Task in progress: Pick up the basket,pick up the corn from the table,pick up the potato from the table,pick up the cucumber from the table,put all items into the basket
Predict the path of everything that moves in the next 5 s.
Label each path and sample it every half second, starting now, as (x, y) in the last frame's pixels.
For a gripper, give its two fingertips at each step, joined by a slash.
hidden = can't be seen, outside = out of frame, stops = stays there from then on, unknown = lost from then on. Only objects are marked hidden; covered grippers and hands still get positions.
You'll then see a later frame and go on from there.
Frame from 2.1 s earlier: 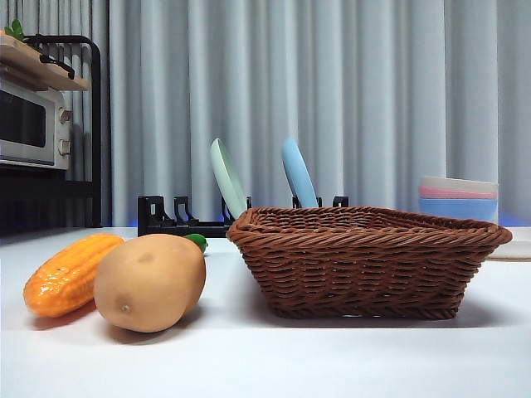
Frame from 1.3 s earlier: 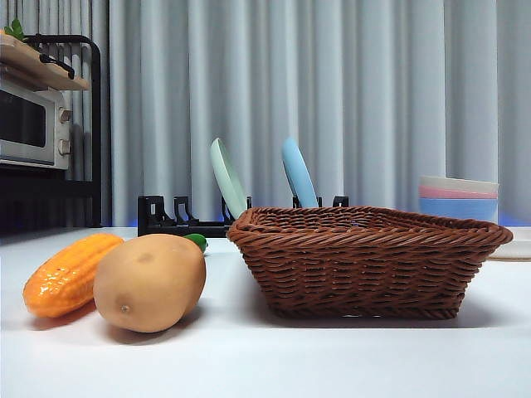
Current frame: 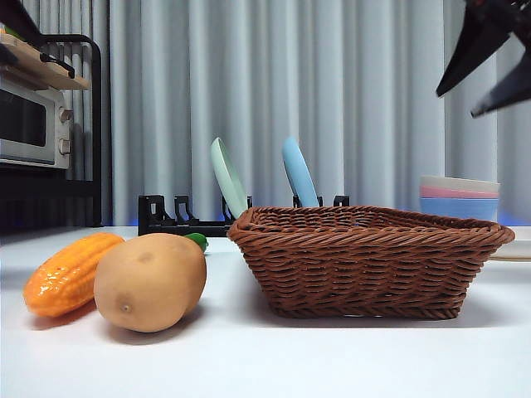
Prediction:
brown wicker basket: (370, 262) (370, 262) (372, 262) (382, 245) (389, 195) (380, 131) (389, 119) (382, 126) (332, 137) (264, 129) (276, 133)
green cucumber: (168, 247) (168, 247) (168, 247) (168, 247) (168, 247) (168, 247) (170, 247) (178, 184) (195, 38) (236, 27) hidden
left gripper: (17, 62)/(44, 45) (0, 33)/(55, 37) (0, 35)/(53, 39) (17, 61)/(66, 53) (70, 129)/(113, 99) (151, 203)/(193, 193) (161, 234)/(199, 230) (152, 188)/(184, 187) (173, 40)/(205, 42) (214, 59)/(251, 60) (189, 74)/(234, 81)
right gripper: (438, 95)/(472, 114) (409, 153)/(460, 178) (400, 213)/(438, 225) (414, 204)/(424, 204) (418, 145)/(428, 143) (412, 89)/(424, 92) (423, 79)/(436, 84) (417, 84)/(430, 89) (377, 95)/(391, 100) (324, 90)/(340, 97) (335, 93)/(351, 101)

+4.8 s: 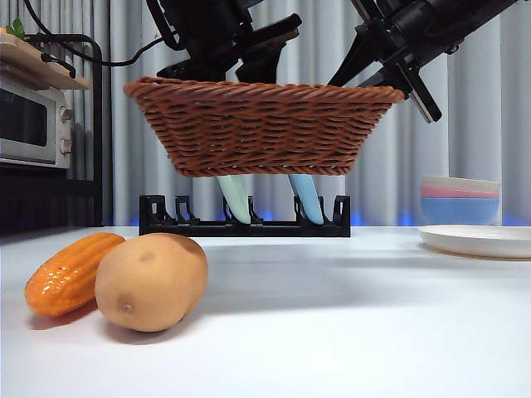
brown wicker basket: (264, 128) (297, 142) (326, 148) (339, 152) (340, 154) (307, 158) (278, 166) (283, 164) (311, 160) (325, 156) (324, 154)
orange-yellow corn cob: (75, 274) (75, 274) (75, 274) (76, 274) (75, 248) (128, 91) (195, 88) (224, 146) (255, 150) (272, 147) (272, 144)
left gripper: (222, 118)/(261, 116) (131, 2)/(188, 25) (61, 108)/(142, 110) (36, 223)/(130, 207) (42, 250)/(128, 234) (102, 92)/(164, 87) (175, 87)/(223, 84) (173, 98)/(232, 82) outside (75, 176)/(172, 165) (114, 221)/(210, 214)
right gripper: (325, 88)/(342, 96) (351, 103)/(366, 110) (379, 111)/(394, 118) (389, 117)/(405, 123) (388, 119)/(404, 124) (358, 119)/(373, 124) (329, 122)/(346, 126) (332, 123)/(349, 126) (358, 125)/(373, 126) (372, 123)/(388, 124) (373, 120)/(388, 123)

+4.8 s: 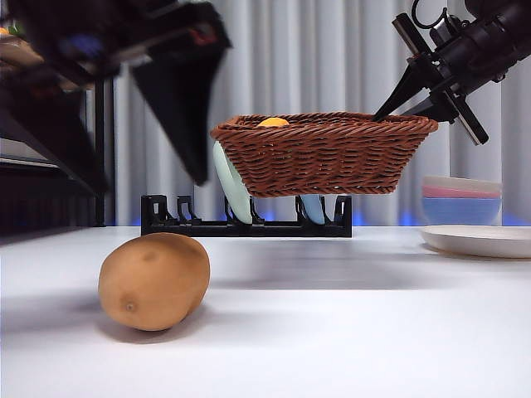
brown wicker basket: (324, 154) (324, 154) (324, 154) (263, 171) (237, 175) (238, 218) (239, 254) stops
orange-yellow corn cob: (272, 144) (272, 144) (271, 143) (199, 159) (173, 162) (186, 206) (198, 241) stops
tan potato: (150, 283) (156, 281) (137, 186) hidden (226, 129) (240, 182) (253, 224) stops
green cucumber: hidden hidden hidden hidden (116, 104) (135, 175) (150, 231) stops
left gripper: (105, 195)/(202, 184) (128, 263)/(222, 263) (102, 166)/(186, 167) outside (202, 119)/(253, 118) outside outside outside outside outside outside
right gripper: (373, 120)/(388, 123) (373, 120)/(388, 123) (373, 118)/(388, 122) (313, 123)/(331, 127) (295, 122)/(312, 127) (300, 171)/(318, 174) (303, 205)/(332, 214) (322, 150)/(375, 181) outside (515, 18)/(519, 25) (515, 23)/(519, 30)

